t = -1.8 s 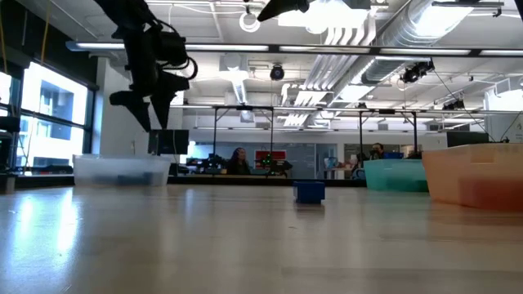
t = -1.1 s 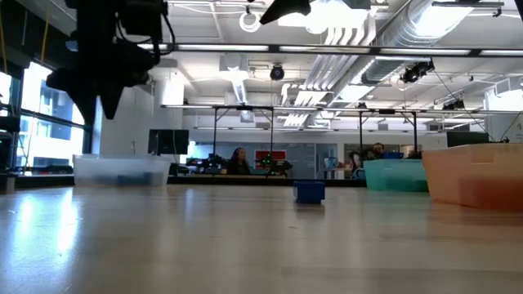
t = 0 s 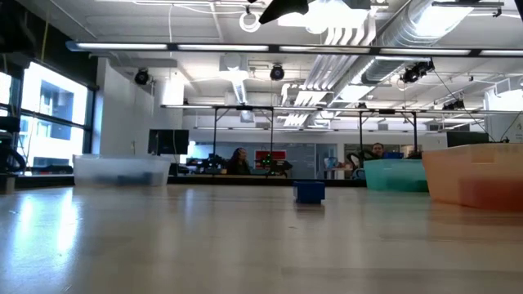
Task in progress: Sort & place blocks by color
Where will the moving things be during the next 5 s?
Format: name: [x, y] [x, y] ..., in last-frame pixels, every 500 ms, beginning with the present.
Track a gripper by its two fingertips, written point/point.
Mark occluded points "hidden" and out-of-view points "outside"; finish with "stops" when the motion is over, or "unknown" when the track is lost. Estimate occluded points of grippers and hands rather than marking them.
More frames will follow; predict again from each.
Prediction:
robot's left gripper: outside outside outside outside outside outside [36, 128]/[14, 122] [169, 87]/[163, 80] [229, 37]/[226, 27] outside outside
robot's right gripper: [251, 2]/[261, 21] [251, 2]/[261, 21] [253, 2]/[262, 22] [254, 2]/[263, 23] [254, 2]/[263, 23] [254, 2]/[263, 22] outside/[255, 11] outside outside outside outside

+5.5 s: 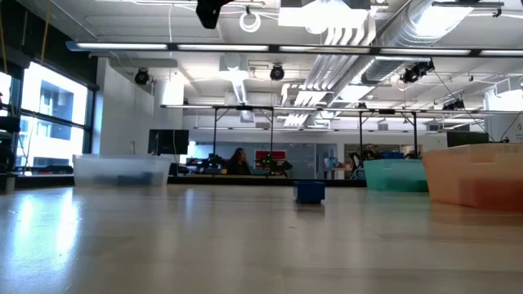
red block: hidden [269, 1] [322, 11] [382, 60] [440, 101] [487, 126] [507, 135] hidden hidden hidden hidden
robot's left gripper: outside outside [250, 17]/outside [248, 24]/[248, 5] [248, 23]/[247, 6] [248, 23]/[247, 6] [248, 24]/[247, 6] [248, 22]/[247, 2] stops
robot's right gripper: outside outside [305, 6]/[314, 14] [354, 54]/[365, 55] [413, 104]/[423, 100] [470, 131]/[480, 124] [476, 146]/[490, 143] [465, 152]/[490, 151] [455, 122]/[485, 123] [506, 93]/outside outside

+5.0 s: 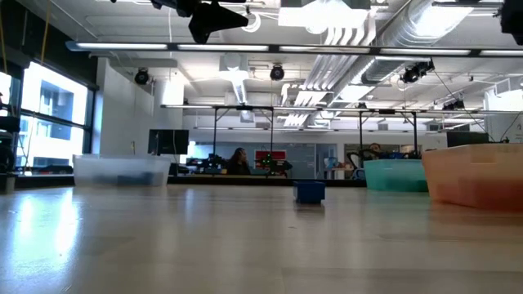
green block: hidden hidden hidden hidden hidden hidden [457, 52] [400, 39] hidden hidden [288, 6]
robot's left gripper: [248, 21]/[246, 1] [248, 21]/[246, 1] [248, 21]/[246, 1] [248, 23]/[247, 4] [248, 22]/[247, 4] [248, 22]/[247, 4] [246, 31]/[248, 8] [248, 26]/outside outside outside outside
robot's right gripper: outside outside outside outside outside outside [457, 49]/[478, 65] [352, 35]/[365, 48] outside/[303, 5] outside outside/[279, 6]

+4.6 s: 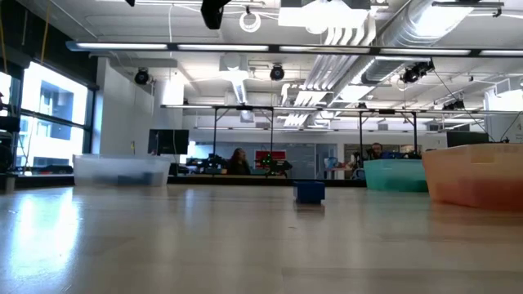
green block: hidden [288, 6] [334, 60] [375, 109] [398, 140] [403, 158] hidden hidden hidden hidden hidden
robot's left gripper: outside outside [255, 2]/outside [245, 38]/[248, 14] [246, 38]/[248, 14] [245, 39]/[248, 17] [243, 44]/[246, 22] [223, 75]/[228, 57] [210, 90]/[217, 79] stops
robot's right gripper: outside [281, 13]/[286, 21] [342, 81]/[349, 82] [379, 117]/[385, 115] [410, 141]/[414, 138] [411, 161]/[416, 158] [410, 152]/[422, 146] [378, 135]/[395, 132] [351, 123]/[378, 125] [298, 102]/[331, 114] [284, 128]/[320, 139]

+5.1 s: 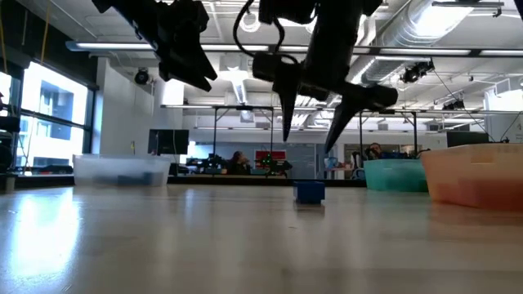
blue block: [309, 192] [309, 192] [303, 170] [296, 137] [282, 66] [269, 10] [265, 0] hidden hidden hidden [186, 93]
robot's left gripper: [211, 89]/[215, 80] [211, 89]/[215, 80] [211, 89]/[215, 80] [216, 86]/[221, 78] [235, 62]/[238, 47] [250, 24]/[251, 4] outside outside outside [251, 0]/outside [192, 94]/[196, 91]
robot's right gripper: [286, 139]/[322, 150] [288, 183]/[326, 190] [304, 201]/[321, 203] [288, 143]/[301, 147] [280, 70]/[288, 77] [260, 3]/[264, 14] outside/[258, 0] outside outside outside/[247, 8] [252, 8]/[258, 30]

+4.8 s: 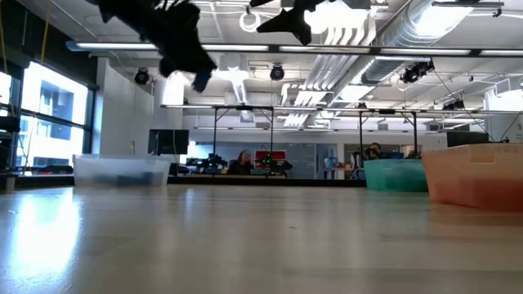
blue block: [202, 78] [154, 123] [139, 161] [134, 170] [130, 176] [127, 180] stops
robot's left gripper: [215, 71]/[218, 66] [162, 119]/[167, 120] [144, 152]/[152, 154] [153, 139]/[165, 138] [185, 64]/[190, 51] [160, 28]/[148, 1] [135, 49]/[117, 22] [139, 79]/[130, 56] [140, 76]/[129, 62] stops
robot's right gripper: [251, 6]/[257, 28] [253, 14]/[260, 35] [253, 14]/[260, 34] [253, 14]/[260, 35] [251, 12]/[259, 33] [249, 8]/[258, 31] [258, 12]/[267, 34] outside [387, 20]/[386, 39] [397, 61]/[391, 79] [394, 87]/[391, 104]

